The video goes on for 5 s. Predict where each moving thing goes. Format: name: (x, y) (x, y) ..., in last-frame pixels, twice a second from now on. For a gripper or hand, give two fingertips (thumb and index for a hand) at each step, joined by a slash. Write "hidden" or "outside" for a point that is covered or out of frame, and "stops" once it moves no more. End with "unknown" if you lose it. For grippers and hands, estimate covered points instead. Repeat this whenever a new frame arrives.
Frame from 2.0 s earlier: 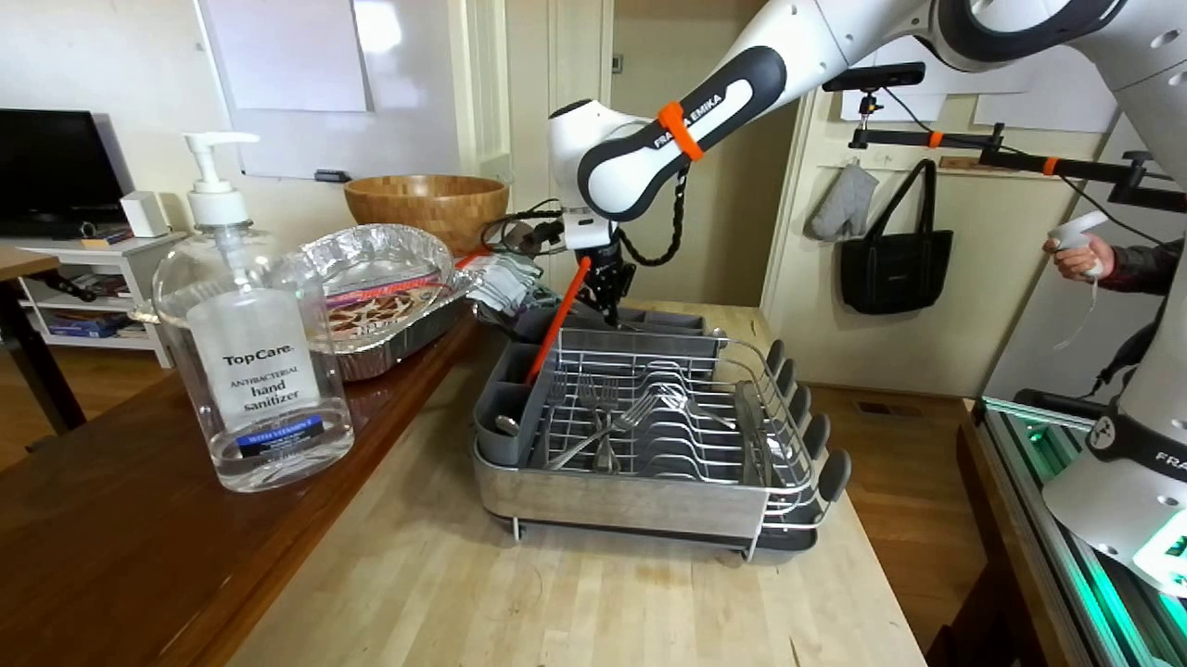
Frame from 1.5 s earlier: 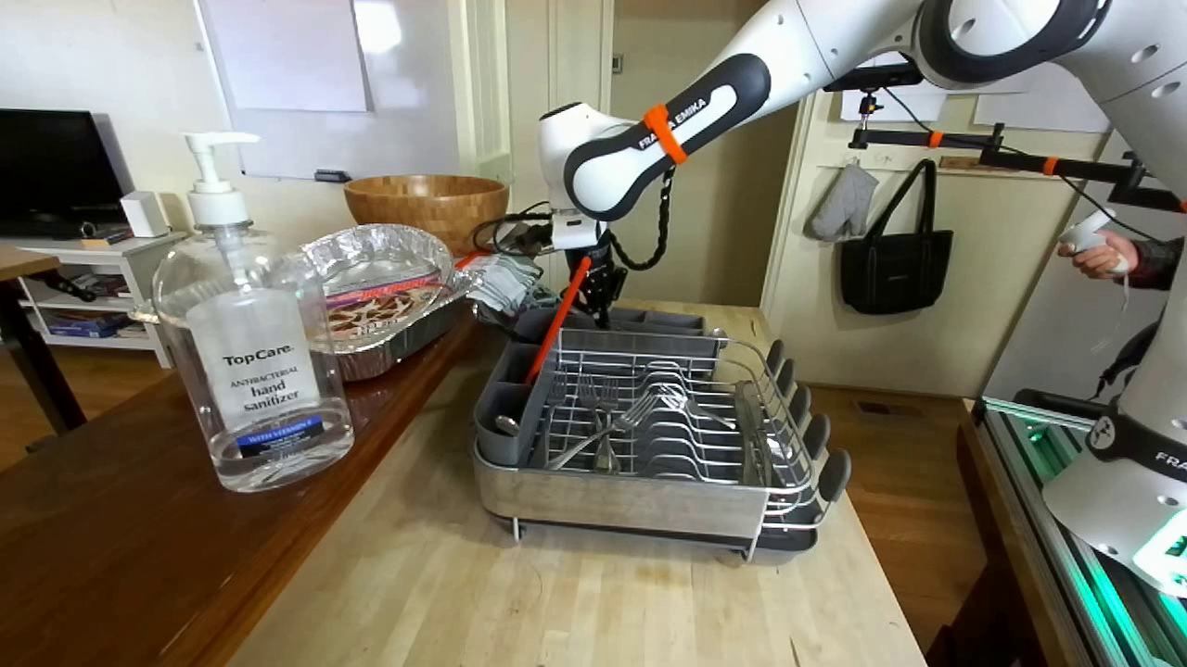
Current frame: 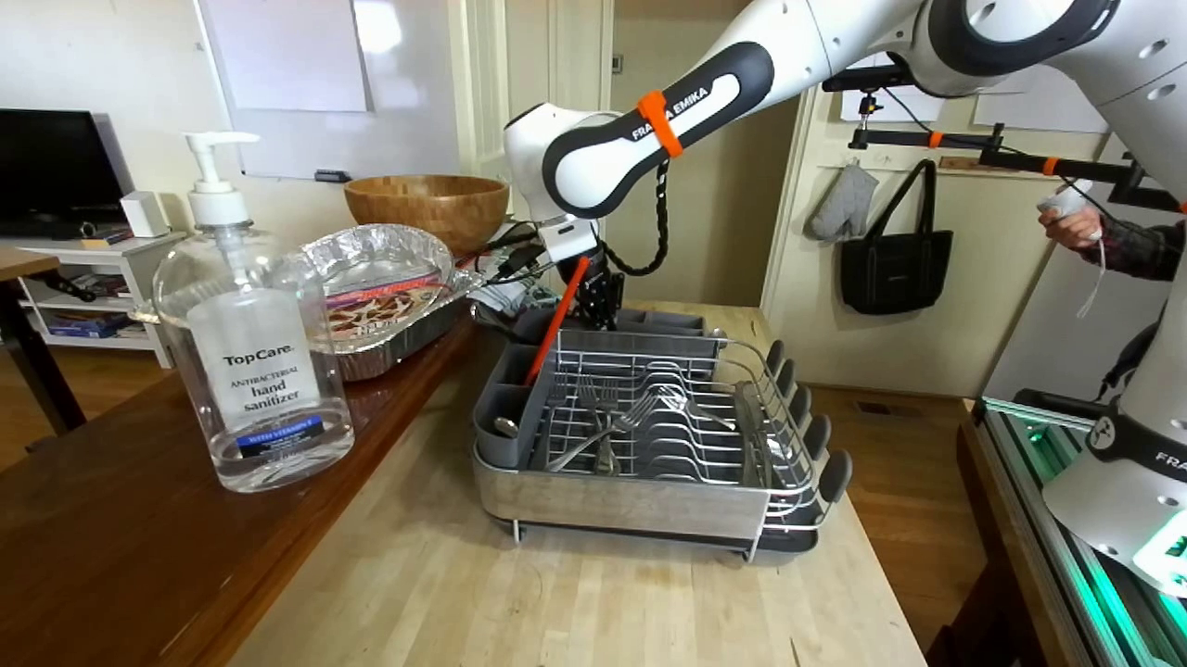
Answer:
round foil pie pan: (367, 287) (359, 282) (360, 287) (359, 300) (354, 319) stops
human hand on the right: (1066, 208)/(1039, 217) (1065, 195)/(1039, 201) (1073, 213)/(1045, 222) (1080, 227)/(1050, 238) (1083, 227)/(1054, 237) (1090, 217)/(1062, 224) (1099, 221)/(1071, 228) (1093, 217)/(1065, 224) (1111, 202)/(1087, 208) (1113, 200)/(1089, 204) outside
gripper: (612, 340)/(614, 338) (600, 329)/(602, 328) (617, 308)/(618, 306) (630, 317)/(631, 315) (623, 322)/(625, 320) (606, 329)/(625, 311) (608, 314)/(639, 285) (645, 306)/(674, 279) (636, 312)/(666, 286) (636, 276)/(665, 254) (634, 272)/(664, 251)

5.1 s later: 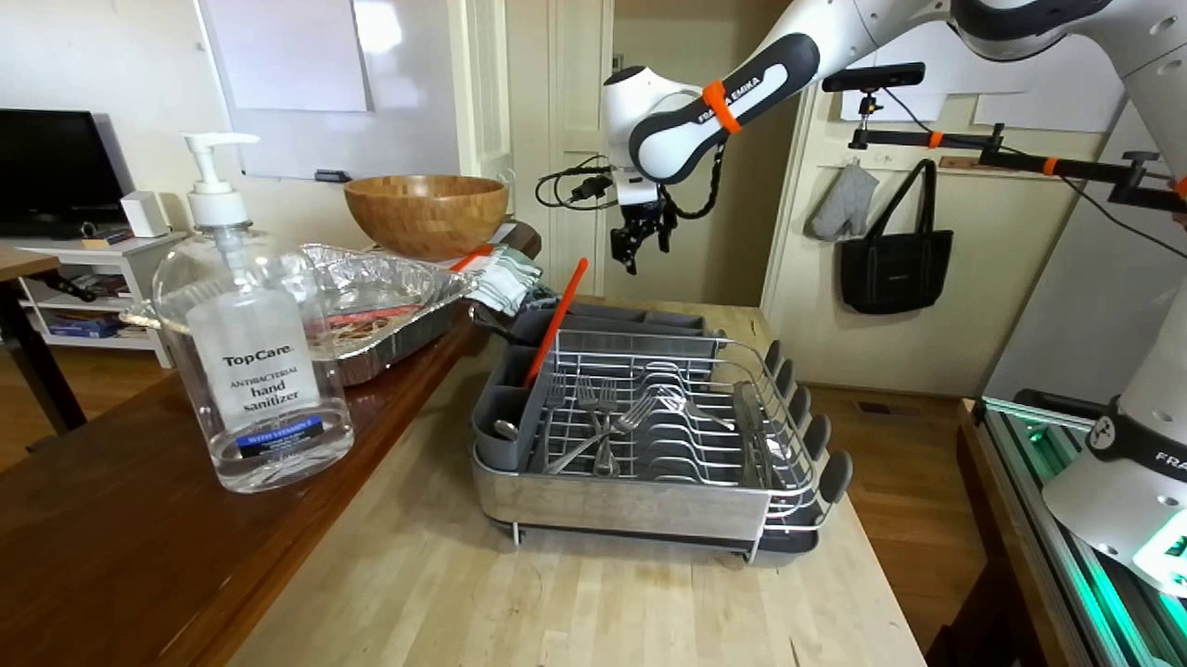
human hand on the right: outside outside outside outside (1172, 196)/(1152, 209) (1179, 155)/(1160, 154) (1126, 149)/(1096, 150) outside outside outside outside
human hand on the left: outside outside outside outside (588, 150)/(599, 159) outside (263, 159)/(261, 169) outside outside outside outside
gripper: (634, 272)/(664, 251) (634, 272)/(664, 251) (634, 272)/(664, 251) (634, 272)/(664, 251) (628, 281)/(659, 260) (612, 356)/(646, 332) (612, 340)/(652, 320) (616, 331)/(656, 310) stops

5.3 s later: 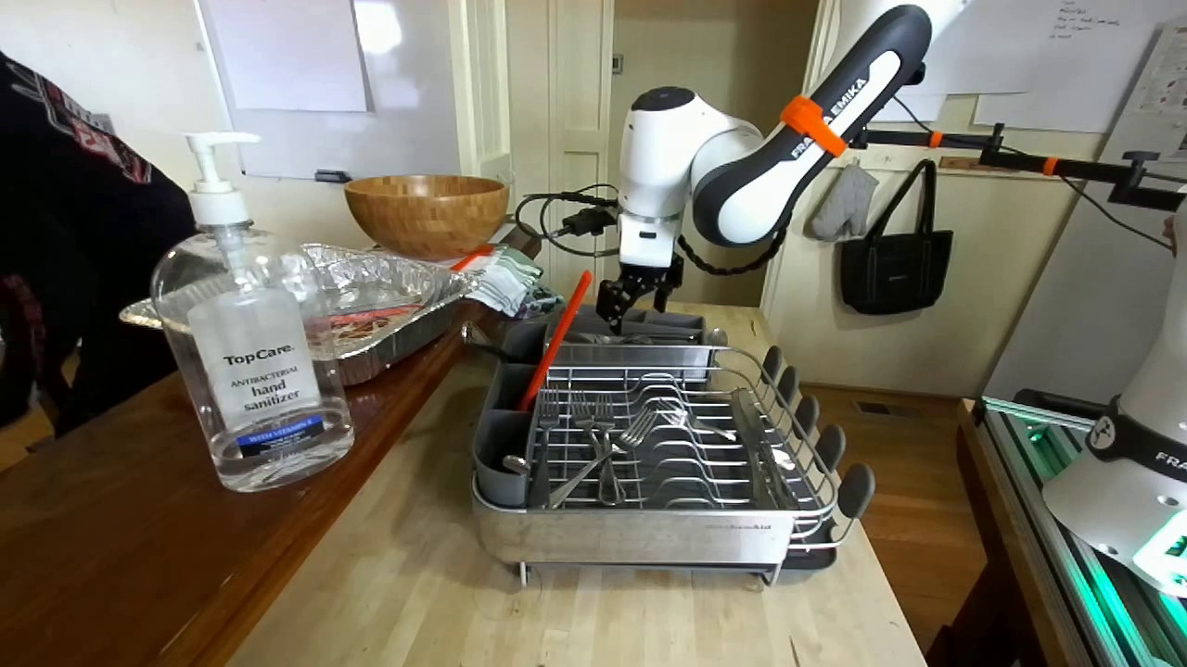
human hand on the right: (1180, 222)/(1167, 230) (1141, 227)/(1119, 236) (1140, 227)/(1112, 233) (1129, 228)/(1102, 235) (1109, 225)/(1080, 233) (1122, 228)/(1093, 235) (1147, 237)/(1119, 243) (1161, 244)/(1133, 250) (1165, 250)/(1138, 256) (1167, 258)/(1141, 263) (1167, 264)/(1141, 269)
gripper: (616, 331)/(656, 310) (623, 328)/(660, 308) (624, 339)/(658, 321) (622, 343)/(655, 325) (638, 344)/(662, 326) (653, 315)/(677, 300) (651, 324)/(679, 310) (647, 334)/(673, 321) (651, 342)/(670, 332) stops

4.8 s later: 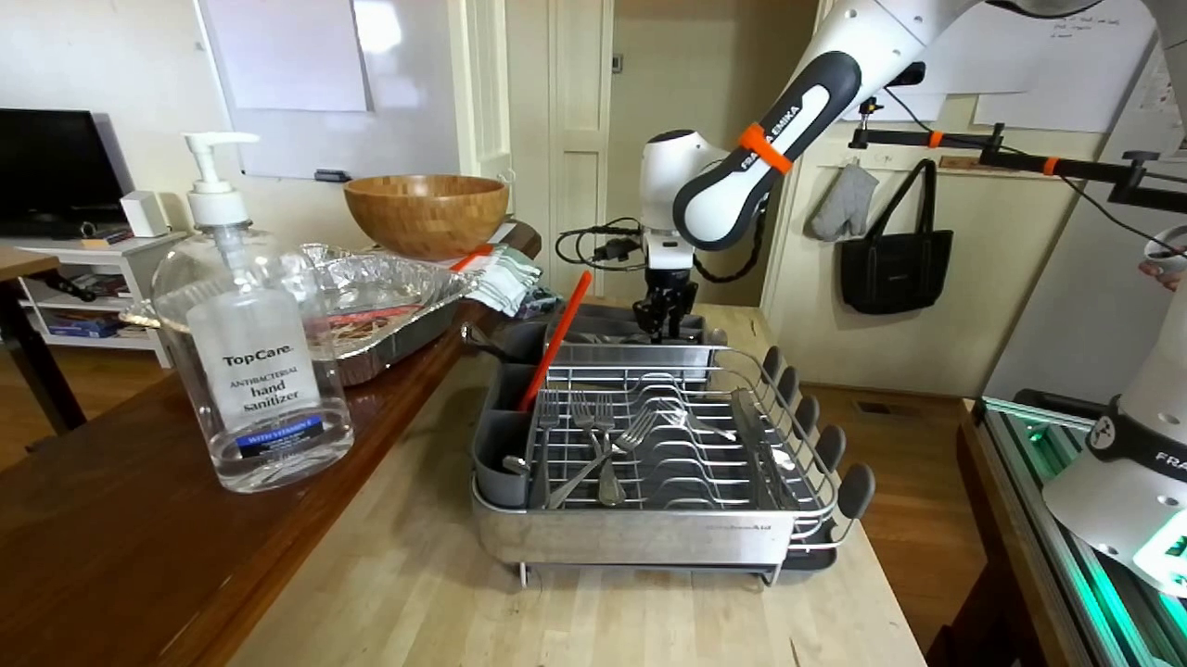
silver utensil: (662, 341) (662, 341) (662, 341) (662, 341) (661, 340) (661, 339) (657, 324) (657, 338) (661, 320) (664, 314) (663, 329)
human hand on the right: (1168, 263)/(1142, 267) (1166, 267)/(1140, 273) (1164, 273)/(1137, 280) (1165, 269)/(1140, 277) (1173, 250)/(1153, 254) (1180, 230)/(1166, 230) (1183, 234)/(1171, 239) (1159, 256)/(1132, 263) (1143, 222)/(1118, 226) (1144, 245)/(1123, 254) (1147, 266)/(1126, 275)
gripper: (657, 346)/(673, 337) (657, 351)/(671, 342) (656, 353)/(671, 344) (658, 351)/(670, 344) (657, 361)/(671, 352) (658, 360)/(660, 359) (652, 328)/(654, 326) (648, 345)/(648, 343) (650, 323)/(651, 321) (646, 302)/(647, 301) (649, 329)/(650, 328)

